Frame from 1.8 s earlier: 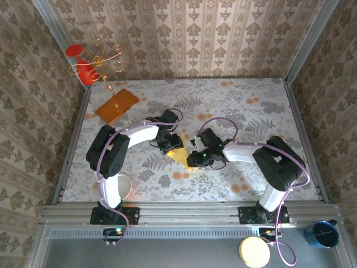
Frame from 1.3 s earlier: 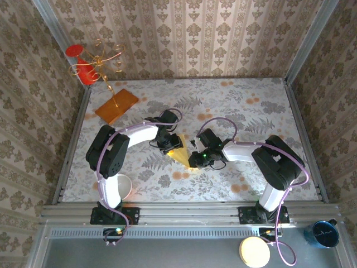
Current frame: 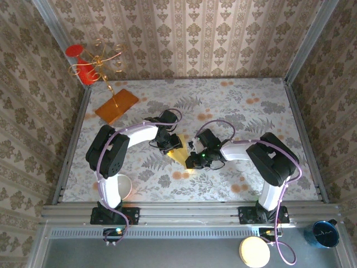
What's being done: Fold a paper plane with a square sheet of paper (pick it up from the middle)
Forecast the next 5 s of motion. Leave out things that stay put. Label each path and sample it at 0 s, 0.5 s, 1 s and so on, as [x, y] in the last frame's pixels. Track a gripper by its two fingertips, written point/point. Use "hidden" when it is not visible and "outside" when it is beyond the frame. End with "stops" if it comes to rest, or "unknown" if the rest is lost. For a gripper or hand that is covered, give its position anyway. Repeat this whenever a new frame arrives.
robot's left gripper: [172, 153]/[178, 150] [172, 153]/[178, 150] [172, 153]/[178, 150] [171, 153]/[179, 150] [172, 152]/[179, 149] [173, 137]/[177, 135] [183, 148]/[184, 148] [180, 150]/[181, 149] [179, 149]/[181, 149] [164, 135]/[166, 135] [167, 133]/[169, 133]
robot's right gripper: [186, 166]/[187, 167] [186, 162]/[187, 162] [184, 159]/[185, 159] [186, 160]/[188, 160] stops

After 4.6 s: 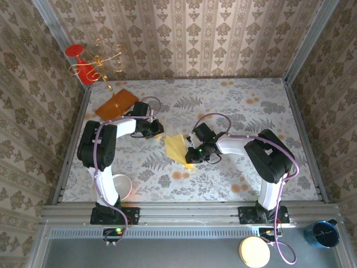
yellow folded paper: [178, 150] [178, 150] [179, 150] [179, 150] [178, 150] [178, 150] [178, 150] [178, 149] [178, 149] [177, 139] [176, 130]
robot's left gripper: [162, 132]/[163, 132] [172, 136]/[173, 136] [175, 143]/[176, 143] [174, 143]/[175, 143] [175, 143]/[175, 143] [174, 143]/[175, 143] [174, 143]/[175, 143] [174, 141]/[177, 140] [159, 142]/[166, 138] [158, 138]/[165, 133] [172, 130]/[179, 127]
robot's right gripper: [188, 162]/[189, 162] [188, 162]/[189, 161] [189, 160]/[190, 160] [182, 150]/[183, 150] [181, 153]/[182, 153] [186, 159]/[187, 159] [192, 165]/[192, 165] [191, 159]/[196, 159] [182, 146]/[187, 146] [182, 140]/[182, 140] [182, 124]/[182, 124]

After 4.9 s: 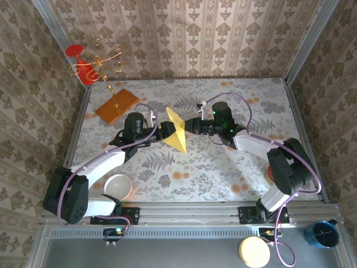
yellow folded paper: [176, 131] [175, 124] [176, 119] [175, 119] [169, 120] [168, 128] [171, 135] [173, 136] [174, 137] [174, 137] [181, 139]
robot's left gripper: [169, 130]/[176, 127] [176, 126]/[180, 125] [179, 125]/[181, 124] [177, 127]/[178, 127] [169, 123]/[171, 124] [164, 131]/[165, 131] [169, 136]/[171, 138] [180, 144]/[186, 147] [173, 145]/[181, 145] [159, 140]/[167, 138] [165, 142]/[172, 140]
robot's right gripper: [182, 125]/[182, 125] [182, 120]/[182, 120] [183, 116]/[183, 117] [187, 116]/[190, 119] [204, 118]/[210, 121] [223, 129]/[230, 133] [224, 131]/[231, 135] [224, 130]/[231, 135] [223, 130]/[232, 136] [221, 131]/[230, 137] [212, 140]/[220, 146]

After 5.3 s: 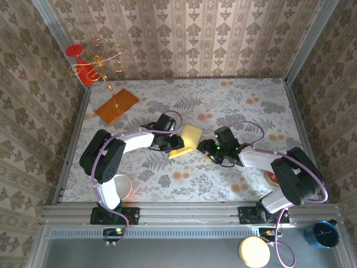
yellow folded paper: [187, 141] [187, 141] [186, 141] [185, 141] [186, 141] [191, 137] [197, 135] [200, 136] [200, 139] [201, 141] [205, 145]
robot's left gripper: [176, 149]/[182, 146] [176, 149]/[181, 147] [176, 149]/[180, 146] [176, 149]/[180, 146] [176, 149]/[180, 146] [175, 142]/[182, 141] [182, 142]/[191, 149] [188, 144]/[194, 152] [191, 144]/[194, 150] [192, 146]/[194, 149] [194, 151]/[195, 152]
robot's right gripper: [200, 148]/[207, 154] [194, 148]/[198, 152] [191, 144]/[195, 147] [190, 143]/[193, 146] [192, 145]/[193, 146] [196, 139]/[196, 140] [203, 139]/[203, 140] [203, 139]/[203, 139] [203, 141]/[204, 141] [203, 140]/[204, 141] [212, 134]/[218, 144]

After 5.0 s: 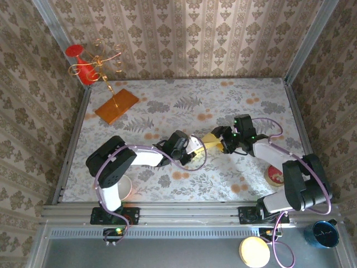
yellow folded paper: [205, 145] [205, 146] [199, 144] stops
robot's right gripper: [212, 134]/[218, 144] [219, 138]/[225, 147] [219, 139]/[227, 147] [201, 143]/[212, 148] [198, 142]/[210, 146] [199, 142]/[210, 146] [199, 142]/[210, 146] [199, 142]/[210, 146] [202, 143]/[211, 146] stops

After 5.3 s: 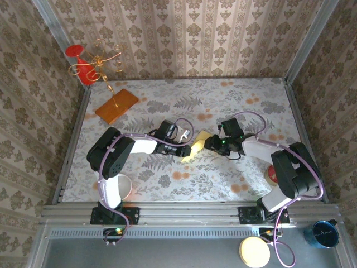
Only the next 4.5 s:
robot's left gripper: [192, 153]/[192, 153] [192, 153]/[192, 153] [192, 153]/[192, 153] [191, 153]/[192, 153] [189, 155]/[190, 155] [187, 158]/[188, 158] [184, 154]/[186, 155] [193, 153]/[193, 153] stops
robot's right gripper: [206, 146]/[212, 148] [194, 146]/[197, 147] stops

